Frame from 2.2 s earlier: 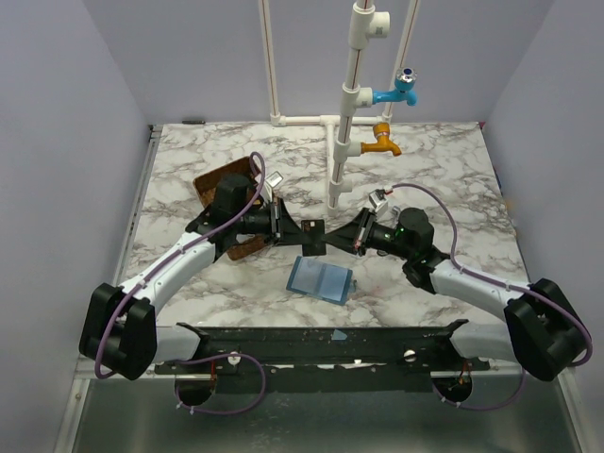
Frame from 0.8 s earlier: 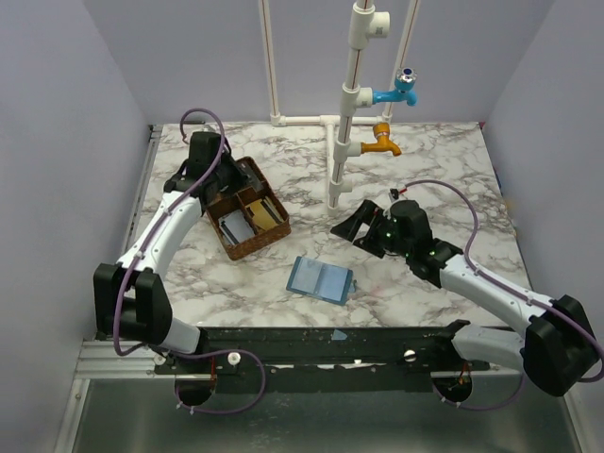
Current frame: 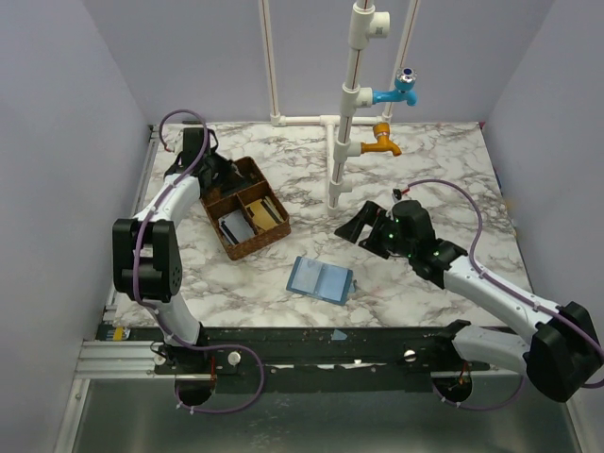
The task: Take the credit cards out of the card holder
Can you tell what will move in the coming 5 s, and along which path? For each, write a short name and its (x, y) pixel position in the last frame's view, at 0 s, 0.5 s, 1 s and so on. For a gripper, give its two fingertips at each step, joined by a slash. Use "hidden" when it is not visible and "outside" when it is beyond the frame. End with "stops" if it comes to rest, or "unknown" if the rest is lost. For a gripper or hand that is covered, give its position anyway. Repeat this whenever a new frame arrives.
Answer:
silver credit card: (307, 276) (307, 276) (307, 276) (307, 276) (307, 276) (307, 276) (307, 276) (306, 275) (305, 275) (309, 278) (318, 281)
robot's left gripper: (231, 167)/(231, 167) (225, 173)/(237, 153) (229, 176)/(242, 157) (247, 195)/(264, 180) (257, 231)/(276, 220) (256, 237)/(276, 230) (254, 238)/(275, 230) (255, 239)/(276, 231) (256, 250)/(275, 242) (274, 262)/(282, 259) (302, 271)/(302, 271)
robot's right gripper: (337, 231)/(359, 242) (339, 232)/(361, 243) (340, 234)/(363, 245) (341, 238)/(364, 250) (330, 249)/(356, 259) (300, 254)/(329, 261) (295, 266)/(321, 269) (298, 272)/(321, 273) (309, 272)/(318, 272) (324, 276)/(324, 276) (329, 273)/(333, 272)

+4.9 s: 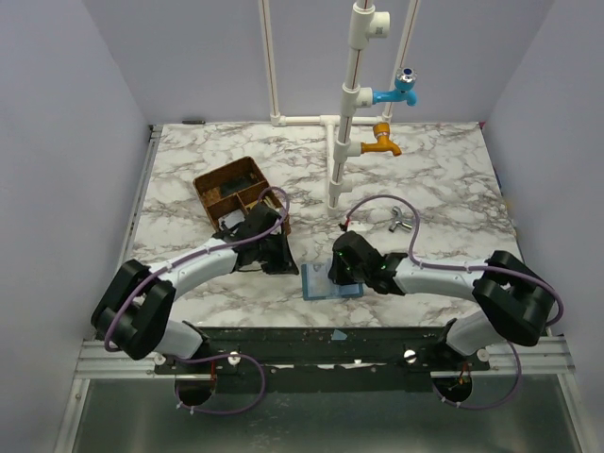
robot's left gripper: (298, 271)/(298, 271) (320, 267)/(320, 267) (325, 268)/(325, 268) (333, 268)/(333, 268) (347, 269)/(347, 269) (348, 267)/(348, 267) (320, 266)/(320, 266) (312, 269)/(312, 269) (313, 270)/(313, 270) (313, 274)/(313, 274) (315, 276)/(315, 276)
robot's right gripper: (330, 273)/(333, 273) (330, 270)/(335, 269) (336, 270)/(339, 270) (335, 268)/(351, 269) (349, 254)/(373, 259) (348, 258)/(371, 263) (330, 262)/(351, 266) (331, 263)/(341, 267) (329, 268)/(336, 271) (330, 273)/(337, 276) (330, 273)/(336, 276)

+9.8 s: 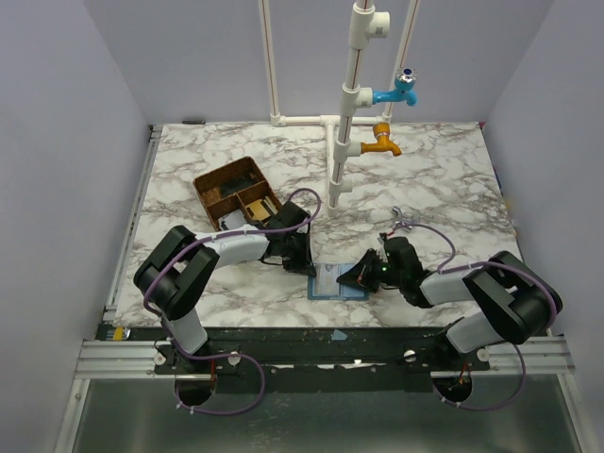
silver credit card: (329, 279) (333, 279) (337, 279) (342, 279) (346, 279) (349, 279) (351, 279) (351, 276) (347, 269) (340, 257) (334, 247)
robot's left gripper: (314, 273)/(314, 273) (312, 273)/(312, 273) (312, 273)/(312, 273) (312, 273)/(312, 273) (312, 273)/(312, 273) (312, 273)/(312, 273) (312, 273)/(312, 273) (302, 260)/(317, 259) (309, 256)/(328, 255) (315, 257)/(332, 254) (318, 255)/(332, 251)
robot's right gripper: (339, 280)/(339, 280) (343, 279)/(343, 279) (348, 278)/(348, 278) (352, 278)/(352, 278) (356, 278)/(356, 278) (359, 278)/(359, 278) (362, 277)/(362, 277) (361, 274)/(361, 274) (356, 267)/(356, 267) (350, 253)/(350, 253) (343, 245)/(343, 245)

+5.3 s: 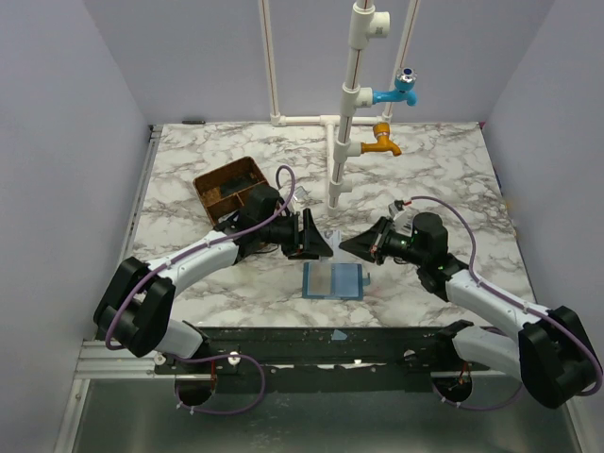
silver credit card: (331, 244) (331, 244) (328, 247) (279, 227) (237, 223) (237, 226) (236, 227) (236, 227) (236, 227) hidden hidden
robot's left gripper: (322, 256)/(332, 252) (331, 251)/(331, 251) (326, 253)/(326, 253) (275, 230)/(275, 230) (233, 223)/(233, 223) (230, 218)/(231, 218) (221, 221)/(240, 209) (226, 218)/(245, 207) (237, 222)/(257, 213) (262, 242)/(283, 238) (279, 264)/(299, 262)
robot's right gripper: (341, 245)/(341, 245) (342, 247)/(343, 249) (345, 234)/(358, 248) (350, 238)/(367, 252) (348, 240)/(366, 254) (347, 239)/(366, 252) (347, 239)/(366, 252) (347, 239)/(366, 252) (348, 238)/(367, 252) (348, 241)/(368, 255) (345, 244)/(365, 257)

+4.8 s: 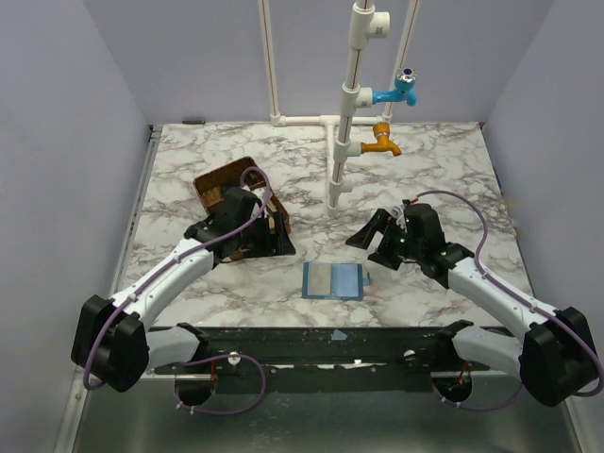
robot's left gripper: (274, 253)/(295, 251) (283, 270)/(300, 268) (300, 273)/(302, 273) (301, 274)/(301, 274) (301, 275)/(301, 275) (300, 275)/(300, 275) (300, 276)/(300, 276) (300, 278)/(300, 278) (304, 272)/(304, 272) (305, 276)/(305, 276) (309, 278)/(309, 278)
robot's right gripper: (348, 242)/(368, 256) (335, 251)/(357, 263) (316, 260)/(335, 266) (311, 272)/(332, 274) (314, 276)/(334, 277) (316, 276)/(326, 276) (324, 276)/(324, 276) (323, 277)/(323, 277) (321, 278)/(321, 278) stops

